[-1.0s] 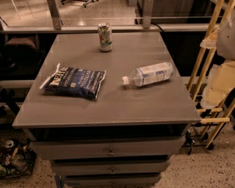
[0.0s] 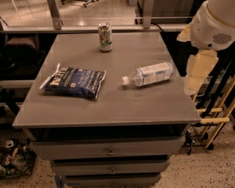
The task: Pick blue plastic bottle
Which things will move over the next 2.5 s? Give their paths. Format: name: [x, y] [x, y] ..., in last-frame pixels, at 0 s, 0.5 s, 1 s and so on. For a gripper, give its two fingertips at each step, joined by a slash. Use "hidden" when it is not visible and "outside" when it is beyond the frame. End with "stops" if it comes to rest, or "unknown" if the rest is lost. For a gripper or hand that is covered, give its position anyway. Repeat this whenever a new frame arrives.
robot gripper: [189, 93]/[178, 39] [166, 84]/[152, 41] [151, 84]/[137, 50] [150, 88]/[138, 58] [150, 86]/[143, 64] [151, 84]/[146, 66]

